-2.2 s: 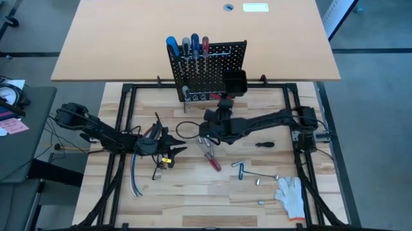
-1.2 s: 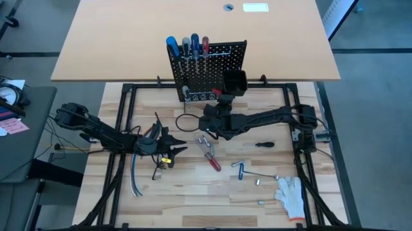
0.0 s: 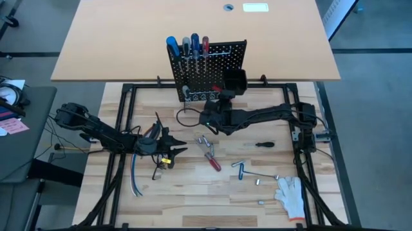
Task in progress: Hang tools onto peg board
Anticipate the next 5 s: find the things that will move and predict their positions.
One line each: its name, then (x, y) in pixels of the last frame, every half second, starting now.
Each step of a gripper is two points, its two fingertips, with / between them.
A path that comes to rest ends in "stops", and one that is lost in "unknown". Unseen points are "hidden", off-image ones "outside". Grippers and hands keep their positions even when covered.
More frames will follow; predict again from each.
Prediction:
robot's left gripper: (187, 143)/(188, 148) (187, 143)/(188, 148) (187, 143)/(188, 148) (187, 143)/(188, 148) (187, 144)/(188, 148) (187, 146)/(187, 150) (187, 154)/(186, 159) (200, 158)/(198, 163) (203, 145)/(201, 152) (199, 150)/(198, 154) (198, 153)/(198, 153)
robot's right gripper: (223, 90)/(224, 87) (222, 91)/(223, 88) (224, 94)/(224, 91) (221, 98)/(223, 92) (213, 108)/(215, 100) (209, 135)/(211, 126) (225, 169)/(227, 158) (217, 164)/(219, 154) (217, 169)/(219, 158) stops

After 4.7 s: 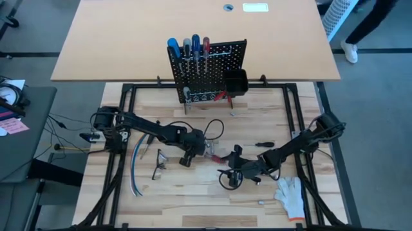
large red screwdriver: (210, 157) (207, 153) (204, 149) (201, 148) (200, 150) (203, 131) (209, 99) (215, 68) (216, 60) (218, 52) (216, 50)
robot's left gripper: (198, 152)/(197, 153) (197, 150)/(197, 150) (198, 149)/(198, 149) (198, 154)/(198, 154) (198, 153)/(198, 155) (197, 150)/(197, 155) (186, 148)/(186, 154) (187, 151)/(187, 157) stops
robot's right gripper: (217, 170)/(219, 159) (222, 169)/(226, 158) (211, 155)/(215, 144) (205, 152)/(206, 142) (202, 149)/(203, 144) (203, 150)/(204, 144) (209, 127)/(210, 122) (214, 66)/(218, 61) (214, 51)/(218, 46) (217, 49)/(221, 45) (216, 46)/(220, 42)

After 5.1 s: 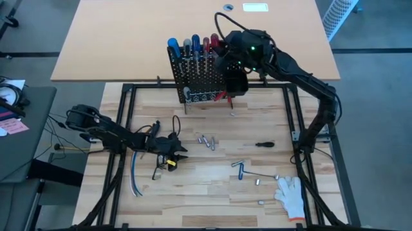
long silver socket: (238, 164) (238, 164) (238, 164) (238, 164) (238, 164) hidden hidden (218, 160) (207, 155) (214, 129) (220, 103)
robot's left gripper: (188, 152)/(188, 157) (188, 152)/(188, 158) (187, 154)/(187, 159) (187, 155)/(187, 161) (190, 155)/(190, 160) (190, 155)/(190, 160) (190, 155)/(190, 161) (190, 155)/(190, 161) (191, 157)/(190, 163) (183, 150)/(182, 157) (180, 144)/(180, 150)
robot's right gripper: (214, 47)/(218, 43) (214, 48)/(221, 40) (222, 67)/(228, 57) (233, 144)/(234, 134) (236, 171)/(237, 163) (235, 167)/(236, 163) (231, 163)/(231, 161) (218, 162)/(218, 160) (207, 157)/(207, 155) (226, 140)/(226, 138) (226, 108)/(227, 107)

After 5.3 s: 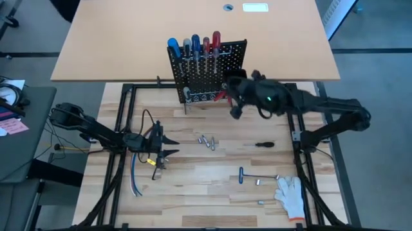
long silver socket: (225, 86) (229, 78) hidden hidden (241, 83) (241, 83) (241, 83) hidden hidden hidden hidden
long silver socket: (212, 144) (212, 144) (212, 144) (212, 144) (213, 143) (213, 143) (216, 135) (224, 105) (229, 85) (230, 81) hidden
robot's right gripper: (226, 88)/(227, 87) (230, 80)/(232, 79) (230, 80)/(236, 75) (227, 122)/(231, 112) (210, 155)/(215, 146) (211, 149)/(218, 143) (219, 149)/(221, 147) (218, 121)/(220, 119) (235, 88)/(237, 87) (233, 87)/(237, 84) (230, 94)/(237, 86)

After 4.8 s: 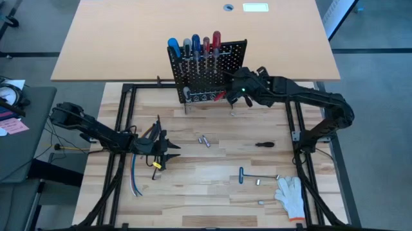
long silver socket: (206, 141) (206, 141) (206, 141) (206, 140) hidden (223, 96) (231, 82) hidden (235, 85) stops
short silver socket: (200, 141) (200, 141) (200, 141) (200, 138) (194, 137) (191, 139) (189, 140) (186, 141) (184, 142) hidden hidden
robot's left gripper: (181, 149)/(181, 155) (180, 149)/(180, 155) (181, 149)/(181, 155) (180, 149)/(180, 155) (180, 149)/(180, 155) (180, 149)/(180, 155) (180, 149)/(180, 155) (180, 149)/(180, 155) (182, 147)/(182, 153) (190, 140)/(192, 150) (180, 135)/(185, 144)
robot's right gripper: (233, 83)/(240, 77) (221, 130)/(226, 121) (204, 149)/(209, 141) (207, 144)/(211, 138) (212, 149)/(213, 147) (226, 101)/(228, 99) (234, 85)/(238, 82) (231, 92)/(234, 88) (235, 148)/(238, 143) (241, 148)/(244, 144) (237, 151)/(240, 147)

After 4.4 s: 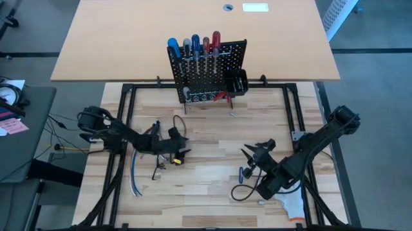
short silver socket: hidden hidden (187, 136) (189, 138) (192, 139) (204, 154) (220, 148) (229, 119) (233, 89) hidden hidden
robot's left gripper: (189, 140)/(191, 150) (179, 135)/(184, 144) (184, 132)/(189, 141) (190, 134)/(194, 141) (194, 141)/(195, 145) (207, 152)/(207, 157) (221, 146)/(222, 152) (231, 114)/(233, 120) (239, 83)/(241, 89) (246, 80)/(248, 85) (244, 80)/(246, 86)
robot's right gripper: (241, 148)/(244, 144) (238, 150)/(241, 146) (235, 149)/(239, 146) (235, 149)/(238, 145) (234, 144)/(238, 141) (234, 149)/(237, 146) (239, 152)/(242, 148) (240, 161)/(242, 158) stops

